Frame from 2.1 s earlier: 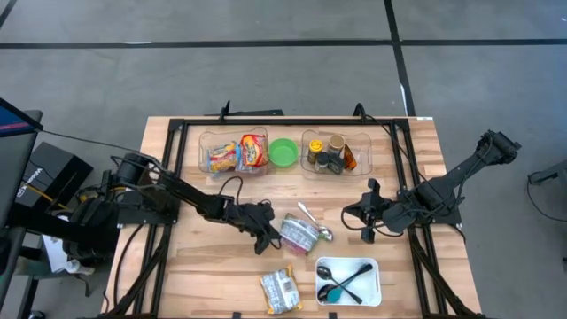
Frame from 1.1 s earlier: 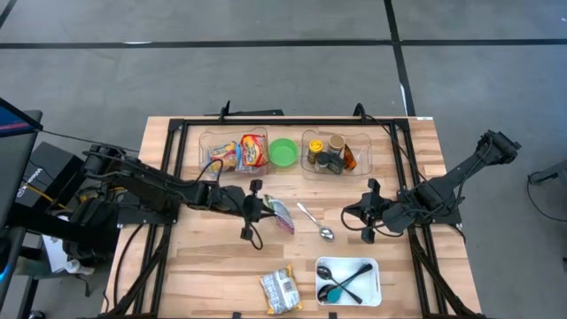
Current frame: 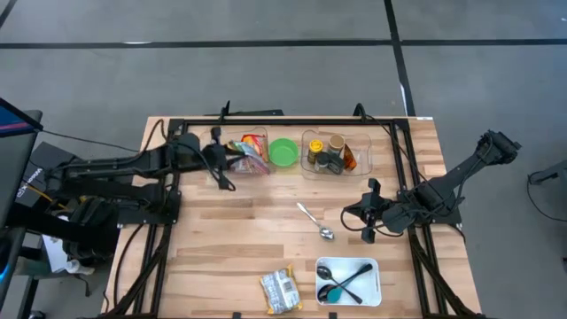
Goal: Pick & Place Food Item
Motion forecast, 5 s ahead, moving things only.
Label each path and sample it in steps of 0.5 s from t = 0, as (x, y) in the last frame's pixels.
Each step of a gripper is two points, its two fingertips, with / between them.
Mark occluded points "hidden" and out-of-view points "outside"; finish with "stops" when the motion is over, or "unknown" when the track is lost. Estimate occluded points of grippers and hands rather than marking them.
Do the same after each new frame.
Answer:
pink and silver snack bag: (250, 158) (244, 148) (237, 137) (232, 130) (231, 133) (230, 138) (228, 141) (227, 145) (225, 149) stops
robot's left gripper: (249, 155)/(249, 155) (238, 134)/(239, 134) (229, 121)/(229, 121) (225, 116)/(225, 116) (224, 116)/(224, 116) (228, 130)/(228, 130) (229, 141)/(229, 141) (224, 154)/(224, 154) (217, 154)/(219, 159) (215, 153)/(220, 162) (221, 161)/(225, 170)

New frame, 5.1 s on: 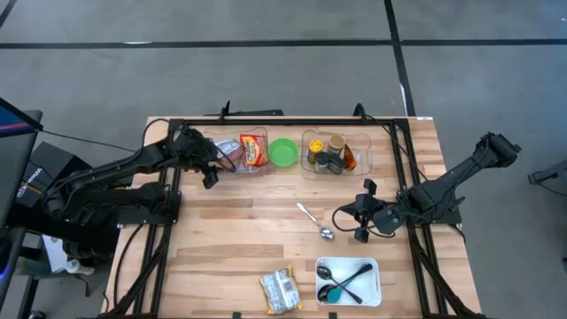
robot's left gripper: (221, 161)/(224, 169) (219, 154)/(223, 162) (224, 159)/(226, 163) (218, 159)/(218, 159) (224, 150)/(224, 150) (217, 159)/(217, 159) (216, 158)/(218, 160) (216, 155)/(221, 160) (222, 155)/(226, 161) (235, 150)/(239, 157) (251, 194)/(248, 203)

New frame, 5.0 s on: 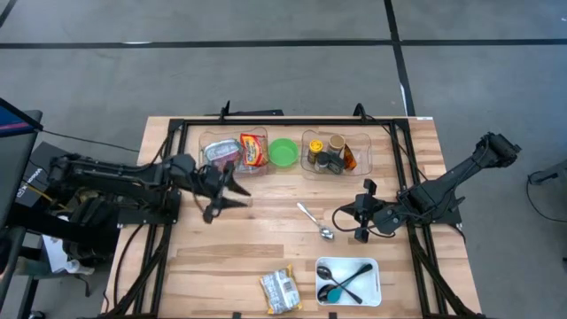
robot's left gripper: (251, 194)/(248, 203) (244, 220)/(238, 229) (262, 242)/(256, 251) (260, 264)/(254, 272) (263, 267)/(257, 275) (265, 274)/(260, 281) (266, 273)/(260, 283) (267, 273)/(259, 286) (267, 272)/(260, 282) (271, 265)/(266, 273) (271, 269)/(266, 277)

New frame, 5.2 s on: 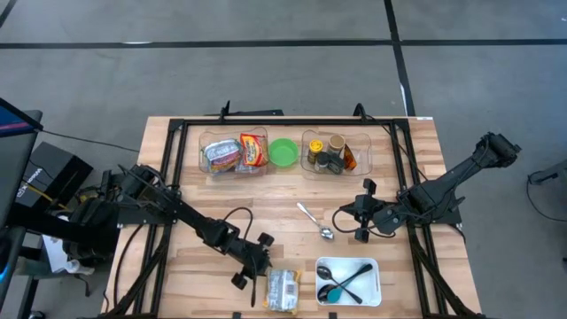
yellow and silver snack bag: (283, 291) (283, 291) (283, 291) (283, 287) (282, 270) (280, 237) (272, 194) (253, 143) (237, 129) (242, 136) (247, 142)
robot's left gripper: (271, 269)/(266, 277) (271, 270)/(267, 276) (270, 272)/(268, 275) (270, 273)/(270, 273) (275, 262)/(275, 262) (277, 232)/(277, 232) (269, 184)/(269, 184) (250, 131)/(250, 131) (231, 120)/(231, 120) (240, 127)/(240, 127) (232, 136)/(232, 136)

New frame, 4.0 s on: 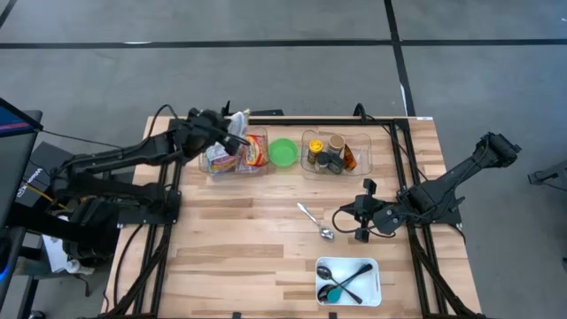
yellow and silver snack bag: (237, 129) (242, 136) (247, 142) (251, 147) stops
robot's left gripper: (231, 120)/(231, 120) (240, 127)/(240, 127) (232, 136)/(232, 136) (236, 137)/(236, 137) (234, 135)/(235, 135) (232, 133)/(237, 137) (228, 131)/(233, 135) (243, 141)/(245, 143) stops

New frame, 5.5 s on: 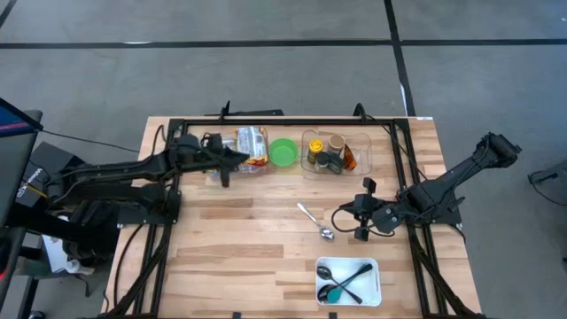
robot's left gripper: (250, 155)/(250, 156) (236, 164)/(236, 164) (226, 155)/(226, 155) (220, 158)/(220, 158) (224, 166)/(224, 166) (228, 172)/(228, 172) (230, 178)/(230, 178) (224, 173)/(224, 173) (223, 174)/(223, 174) (225, 178)/(225, 178) (225, 179)/(225, 179)

